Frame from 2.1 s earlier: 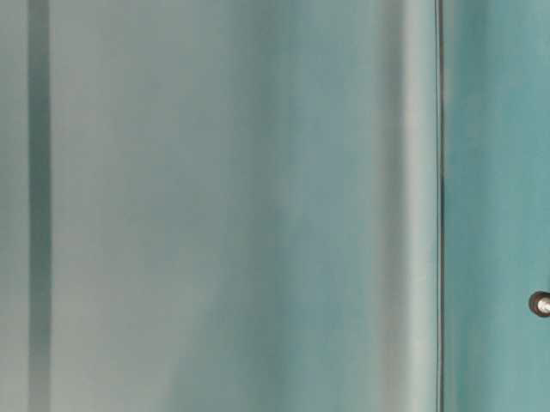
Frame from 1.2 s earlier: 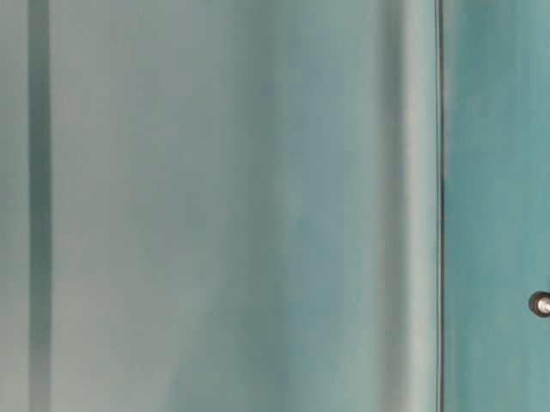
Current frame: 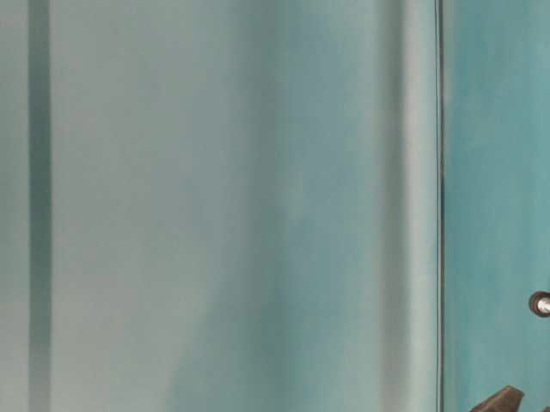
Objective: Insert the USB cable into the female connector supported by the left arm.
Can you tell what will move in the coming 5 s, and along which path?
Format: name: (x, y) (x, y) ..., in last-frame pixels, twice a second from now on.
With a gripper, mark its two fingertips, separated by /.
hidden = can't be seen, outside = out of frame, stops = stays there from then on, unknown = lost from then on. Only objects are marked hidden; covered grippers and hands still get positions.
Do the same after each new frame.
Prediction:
left gripper: (516, 390)/(548, 409) (525, 388)/(548, 408) (526, 388)/(548, 408) (526, 388)/(548, 408) (527, 388)/(548, 408) (529, 389)/(548, 409) (540, 392)/(548, 410) outside outside outside outside

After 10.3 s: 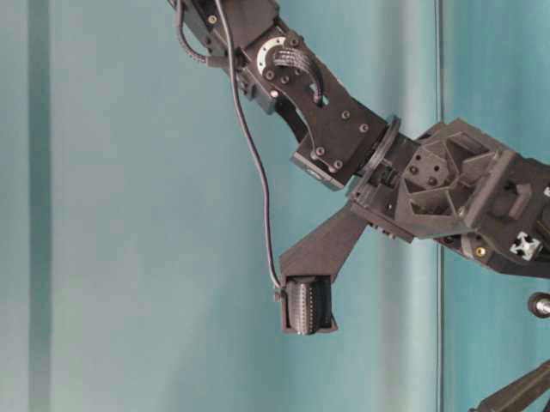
round black and silver female connector: (541, 305) (541, 306) (541, 306) (542, 294) hidden hidden hidden hidden (544, 244) stops
right gripper: outside outside outside outside outside outside outside outside (473, 183)/(468, 186) (434, 154)/(428, 157) outside

